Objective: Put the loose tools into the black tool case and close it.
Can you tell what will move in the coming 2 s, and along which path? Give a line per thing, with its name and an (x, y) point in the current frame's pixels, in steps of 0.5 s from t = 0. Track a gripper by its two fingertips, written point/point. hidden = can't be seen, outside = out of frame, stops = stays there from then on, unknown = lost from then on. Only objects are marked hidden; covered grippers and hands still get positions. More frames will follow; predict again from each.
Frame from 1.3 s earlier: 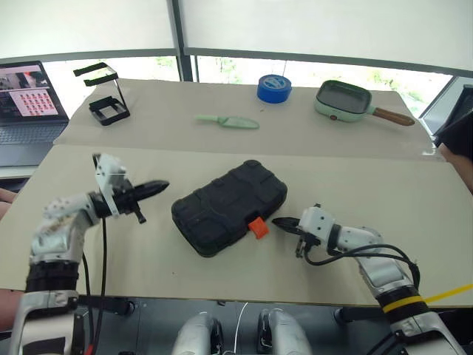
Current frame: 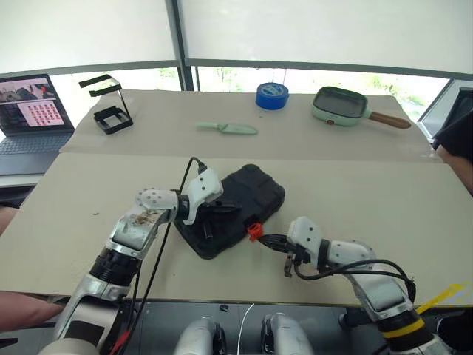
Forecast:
left gripper: (241, 206)/(242, 209) (239, 208)/(239, 210) (237, 208)/(238, 210) (194, 198)/(204, 210) (140, 187)/(161, 209)
right gripper: (258, 237)/(257, 239) (250, 235)/(249, 237) (252, 232)/(251, 234) (285, 222)/(277, 233) (328, 210)/(311, 232)

